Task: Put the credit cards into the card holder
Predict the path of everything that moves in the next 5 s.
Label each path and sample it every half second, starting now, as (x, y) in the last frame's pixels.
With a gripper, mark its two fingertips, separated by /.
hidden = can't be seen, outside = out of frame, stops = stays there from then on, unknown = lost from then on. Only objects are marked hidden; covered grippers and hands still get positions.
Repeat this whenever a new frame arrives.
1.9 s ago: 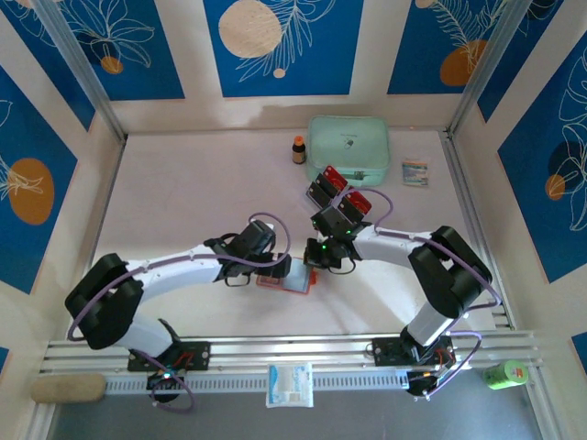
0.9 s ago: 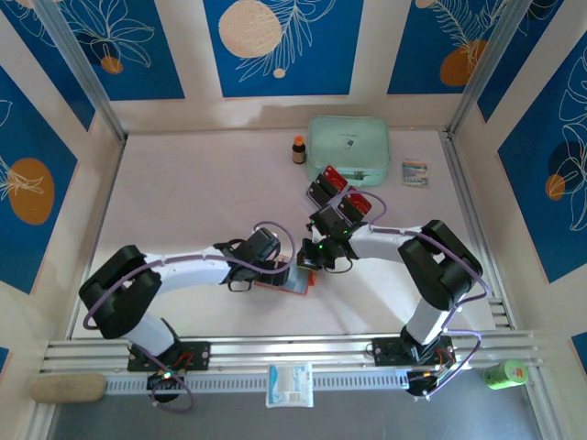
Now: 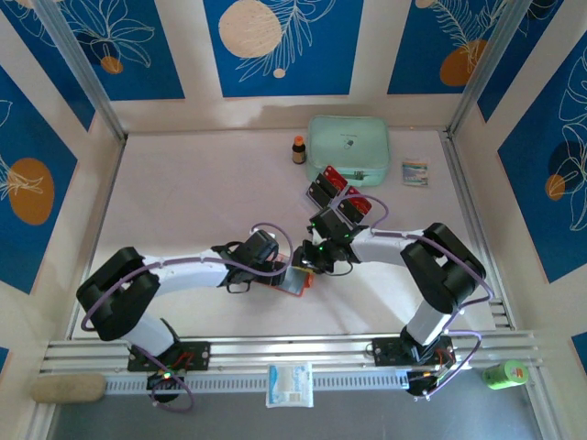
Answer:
robot's left gripper: (254, 266)/(279, 272) (254, 266)/(279, 272) (252, 260)/(281, 267) (249, 256)/(279, 262) (247, 262)/(277, 270) (247, 264)/(277, 272) (251, 267)/(274, 274) (250, 267)/(273, 273) (246, 265)/(275, 271) (229, 250)/(261, 255) (223, 249)/(255, 252)
robot's right gripper: (295, 265)/(302, 268) (290, 261)/(298, 265) (288, 260)/(295, 264) (288, 261)/(294, 263) (297, 263)/(298, 263) (292, 264)/(292, 264) (291, 263)/(293, 264) (286, 263)/(293, 265) (283, 264)/(289, 267) (259, 251)/(271, 256) (251, 257)/(263, 262)

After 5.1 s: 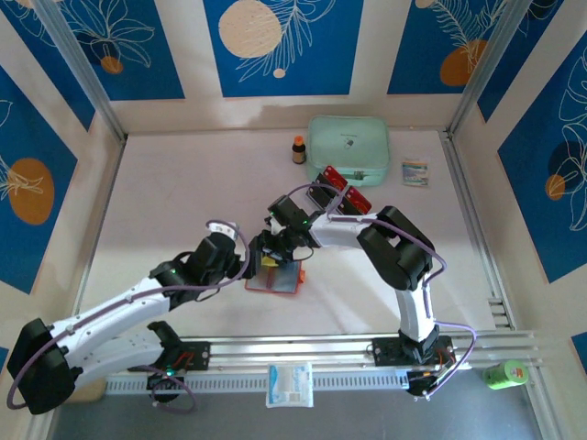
orange card holder: (273, 276) (273, 276) (273, 276) (273, 276) (276, 276) (285, 274) (291, 273) stops
black credit card: (349, 212) (349, 212) (349, 212) (349, 212) (349, 212) (349, 212) (349, 212) (349, 213) (349, 214) (347, 213) (335, 230)
robot's left gripper: (222, 251)/(254, 255) (226, 260)/(257, 264) (230, 261)/(261, 266) (232, 258)/(263, 262) (233, 257)/(264, 261) (235, 256)/(266, 260) stops
robot's right gripper: (251, 257)/(263, 262) (253, 249)/(265, 254) (279, 246)/(293, 249) (299, 272)/(314, 271) (313, 267)/(314, 267) (325, 258)/(333, 260) (343, 195)/(354, 197) (347, 200)/(356, 200) (347, 204)/(351, 204) (348, 203)/(348, 203) (336, 193)/(336, 193)

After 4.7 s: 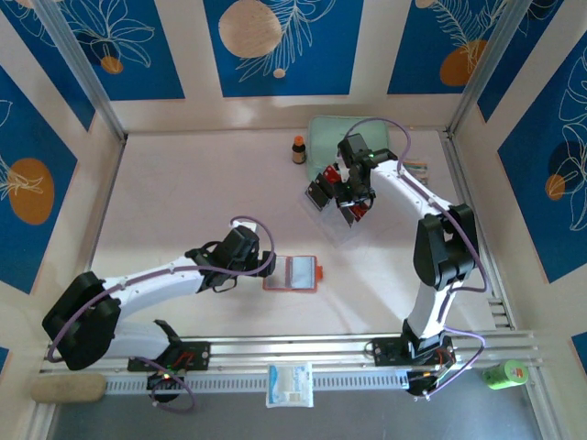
black credit card: (347, 213) (327, 241) (306, 269) (301, 265) (298, 263) (296, 264) (294, 263) (293, 263) (292, 266) (292, 269) (291, 272)
robot's left gripper: (236, 254)/(268, 258) (238, 252)/(269, 258) (239, 256)/(269, 264) (239, 259)/(269, 267) stops
robot's right gripper: (346, 203)/(346, 202) (328, 196)/(329, 196) (314, 259)/(314, 259) (308, 256)/(308, 256) (306, 255)/(306, 256) (304, 256)/(304, 256) (302, 254)/(302, 254) (301, 254)/(301, 254) (302, 256)/(302, 256) (300, 260)/(300, 260) (302, 265)/(302, 265)

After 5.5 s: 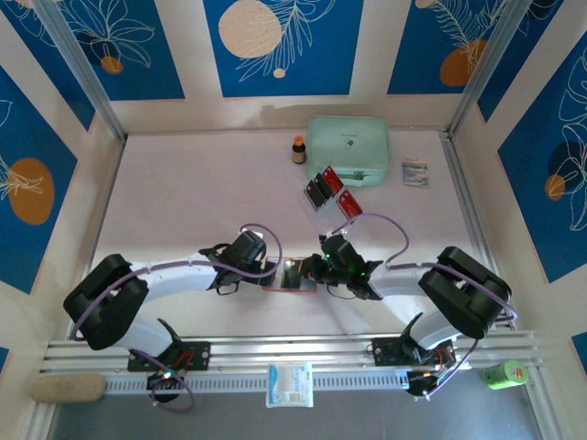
black credit card: (290, 274) (285, 273) (285, 273) (283, 273) (275, 274) stops
robot's left gripper: (238, 262)/(268, 270) (238, 262)/(268, 270) (231, 260)/(262, 265) (225, 267)/(256, 271) (226, 267)/(257, 271) (226, 265)/(257, 270) (222, 265)/(254, 270) (224, 267)/(256, 272) (223, 266)/(255, 271) (229, 254)/(261, 258) (250, 255)/(278, 256)
robot's right gripper: (302, 267)/(303, 267) (289, 264)/(297, 266) (293, 261)/(299, 261) (292, 269)/(292, 269) (280, 271)/(281, 271) (286, 262)/(287, 262) (288, 270)/(288, 270) (286, 273)/(286, 273) (289, 263)/(289, 263) (321, 268)/(336, 270) (314, 270)/(327, 272)

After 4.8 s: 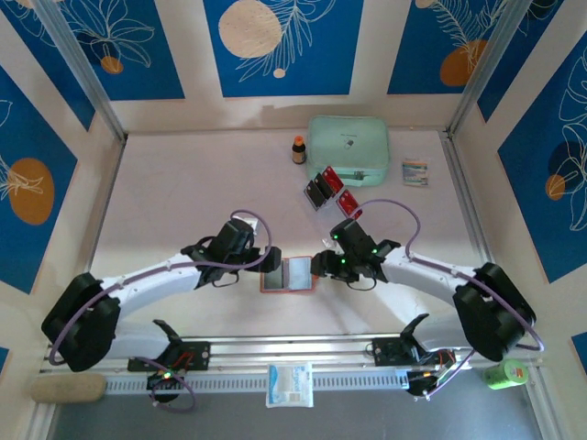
robot's left gripper: (246, 252)/(275, 255) (253, 253)/(280, 254) (254, 254)/(281, 254) (254, 257)/(281, 257) (258, 259)/(284, 259) (259, 261)/(284, 259) (260, 261)/(285, 259) (264, 262)/(288, 261) (270, 255)/(293, 253) (278, 252)/(298, 248) (280, 252)/(299, 249)
robot's right gripper: (315, 269)/(332, 272) (312, 267)/(322, 269) (305, 268)/(306, 268) (309, 276)/(309, 276) (306, 275)/(307, 275) (306, 275)/(306, 275) (306, 275)/(306, 275) (306, 275)/(306, 275) (305, 275)/(306, 275) (305, 275)/(306, 275) (307, 266)/(309, 267)

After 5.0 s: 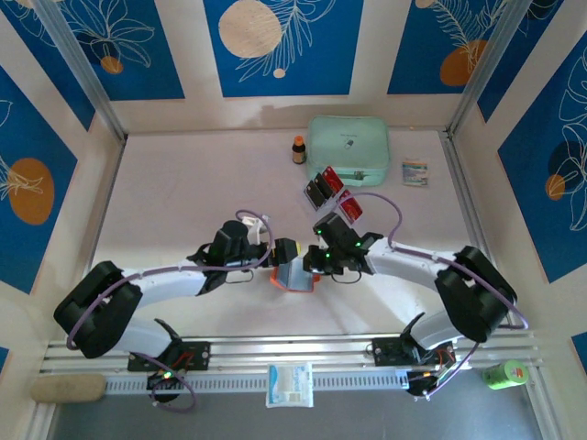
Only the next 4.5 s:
robot's left gripper: (280, 252)/(299, 249) (280, 253)/(299, 250) (280, 253)/(299, 249) (298, 256)/(317, 254) (298, 264)/(318, 262) (294, 265)/(318, 265) (279, 237)/(304, 235) (247, 244)/(275, 241) (248, 254)/(278, 257) (260, 262)/(288, 269)
robot's right gripper: (307, 266)/(309, 266) (314, 262)/(326, 265) (322, 269)/(322, 269) (319, 263)/(319, 263) (329, 250)/(336, 254) (337, 250)/(344, 254) (312, 259)/(316, 260) (291, 262)/(292, 262) (302, 276)/(303, 276) (301, 276)/(302, 276)

